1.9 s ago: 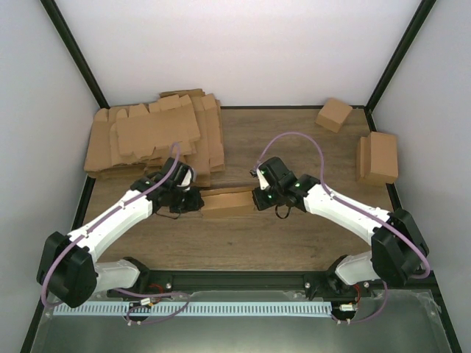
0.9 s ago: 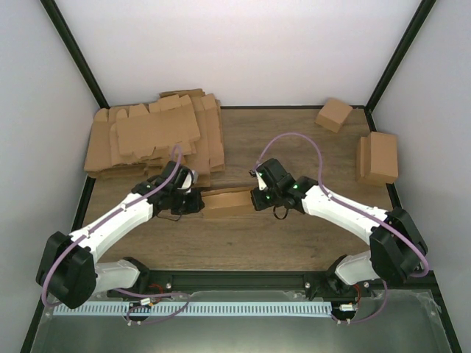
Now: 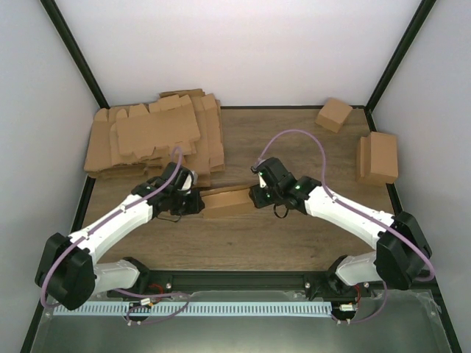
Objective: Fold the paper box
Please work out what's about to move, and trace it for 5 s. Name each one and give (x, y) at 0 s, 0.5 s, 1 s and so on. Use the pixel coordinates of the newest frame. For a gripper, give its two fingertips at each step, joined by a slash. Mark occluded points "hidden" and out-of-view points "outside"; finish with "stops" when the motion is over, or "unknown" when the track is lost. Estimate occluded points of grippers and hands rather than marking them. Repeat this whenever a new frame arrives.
robot's left gripper: (200, 206)/(204, 206) (197, 203)/(206, 201) (200, 203)/(201, 203) (200, 203)/(201, 203) (200, 203)/(201, 203) (201, 206)/(202, 206) (203, 207)/(204, 207) (203, 207)/(204, 207) (197, 208)/(207, 208) (194, 197)/(210, 195) (194, 205)/(207, 196)
robot's right gripper: (250, 195)/(260, 192) (252, 190)/(256, 189) (253, 192)/(253, 192) (252, 192)/(252, 192) (253, 192)/(253, 192) (253, 193)/(253, 193) (254, 195)/(254, 195) (254, 196)/(254, 196) (254, 197)/(264, 195) (252, 187)/(270, 184) (251, 183)/(269, 188)

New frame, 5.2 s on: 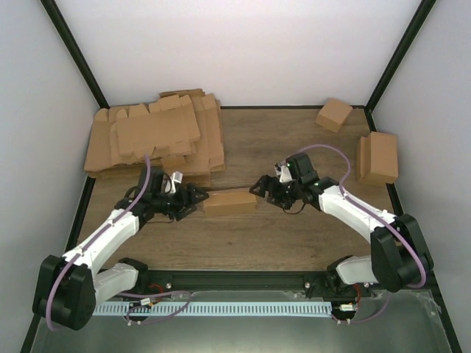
robot's left gripper: (196, 208)/(208, 195) (191, 206)/(200, 187) (191, 208)/(195, 186) (198, 208)/(201, 189) (201, 208)/(203, 193) (202, 209)/(204, 194) (204, 208)/(206, 190) (206, 205)/(208, 192) (205, 207)/(208, 190) (201, 196)/(206, 174) (201, 198)/(208, 177)
robot's right gripper: (251, 190)/(268, 199) (256, 181)/(271, 198) (255, 184)/(267, 203) (253, 187)/(263, 203) (253, 189)/(260, 201) (251, 188)/(261, 204) (251, 187)/(260, 202) (251, 189)/(257, 200) stops

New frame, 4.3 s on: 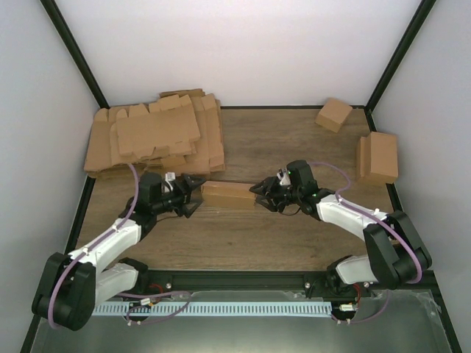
robot's left gripper: (202, 200)/(206, 179) (201, 198)/(207, 177) (202, 197)/(208, 180) (203, 194)/(208, 180) (203, 195)/(207, 185) (204, 195)/(206, 189) (204, 195)/(206, 190) (198, 190)/(203, 178) (206, 174)/(207, 174) (212, 182)/(212, 182) (213, 184)/(213, 184)
robot's right gripper: (250, 190)/(256, 199) (250, 190)/(256, 199) (250, 190)/(256, 199) (250, 190)/(256, 199) (250, 190)/(256, 199) (250, 192)/(255, 200) (250, 194)/(253, 199) (250, 191)/(258, 201) (247, 180)/(247, 180) (241, 184)/(241, 184) (242, 187)/(242, 187)

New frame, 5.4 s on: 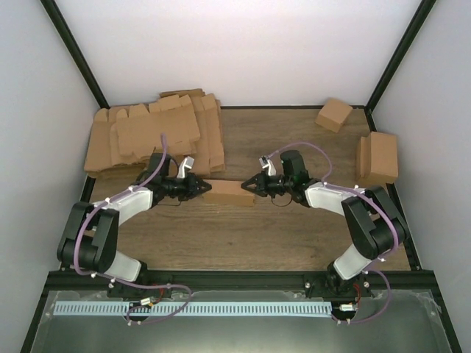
brown cardboard box: (229, 193) (230, 193) (230, 192) (230, 192) (230, 192) (230, 192) (230, 190) (229, 186) (223, 185) (208, 198) (199, 204)
robot's left gripper: (211, 187)/(211, 187) (210, 189)/(212, 188) (211, 170)/(232, 176) (236, 167)/(249, 194) (223, 170)/(231, 196) (219, 178)/(225, 202) (220, 181)/(225, 198) (217, 179)/(223, 195) (218, 171)/(227, 187) (218, 167)/(228, 184) (197, 177)/(223, 191)
robot's right gripper: (243, 186)/(243, 186) (248, 185)/(248, 185) (258, 171)/(259, 171) (269, 180)/(273, 179) (265, 183)/(284, 180) (264, 184)/(283, 181) (264, 183)/(283, 181) (265, 165)/(285, 176) (267, 165)/(278, 188) (262, 169)/(267, 197) (261, 174)/(269, 201)

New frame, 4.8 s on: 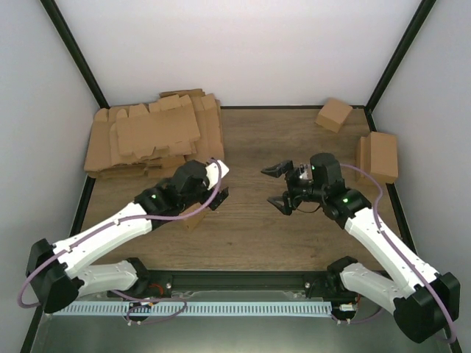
brown cardboard box: (200, 205) (199, 204) (199, 204) (208, 195) (219, 188) (228, 189) (234, 189) (237, 189) (237, 188) (259, 164) (295, 136)
robot's left gripper: (206, 166)/(227, 188) (189, 191)/(215, 200) (192, 200)/(212, 208) (197, 200)/(208, 205) (218, 174)/(227, 185) (221, 186)/(227, 200) (221, 187)/(226, 201) (222, 186)/(227, 200) (221, 182)/(229, 205) (212, 167)/(229, 200) (189, 158)/(215, 186)
robot's right gripper: (263, 171)/(269, 198) (261, 176)/(268, 202) (261, 176)/(269, 202) (261, 177)/(269, 203) (253, 158)/(261, 187) (253, 158)/(259, 188) (248, 165)/(256, 193) (242, 175)/(248, 194) (242, 176)/(248, 194) (263, 160)/(267, 175) (309, 135)/(311, 147)

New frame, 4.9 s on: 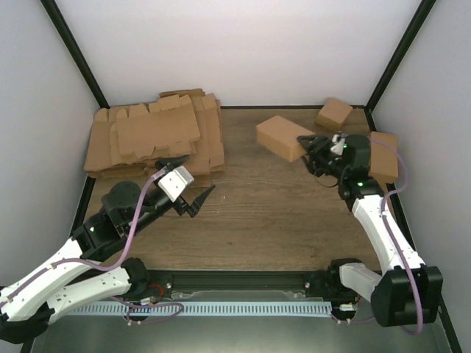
brown cardboard box: (286, 138) (353, 125) (384, 126) (386, 132) (387, 137) (387, 139) (386, 143) (386, 148) stops
robot's left gripper: (191, 157)/(216, 187) (193, 168)/(217, 195) (190, 167)/(216, 192) (186, 168)/(212, 192) (188, 168)/(214, 191) stops
robot's right gripper: (299, 138)/(300, 151) (363, 130)/(363, 142) (388, 137)/(388, 148) (392, 143)/(390, 154) (392, 143)/(390, 155) (392, 146)/(389, 160) (393, 150)/(388, 174) (392, 158)/(387, 184) (395, 146)/(391, 172) (387, 159)/(383, 185) (374, 188)/(374, 188)

